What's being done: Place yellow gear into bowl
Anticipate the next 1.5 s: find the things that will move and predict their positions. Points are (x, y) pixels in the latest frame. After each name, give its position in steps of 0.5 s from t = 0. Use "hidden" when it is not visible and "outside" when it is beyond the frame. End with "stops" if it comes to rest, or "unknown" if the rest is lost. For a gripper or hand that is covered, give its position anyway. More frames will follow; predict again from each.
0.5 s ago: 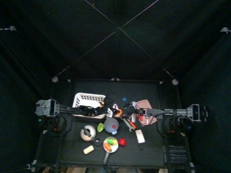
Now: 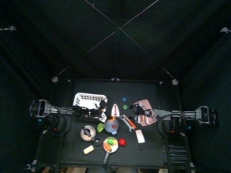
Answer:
yellow gear: (112, 119) (109, 124) stops
robot's left gripper: (111, 117) (109, 122) stops

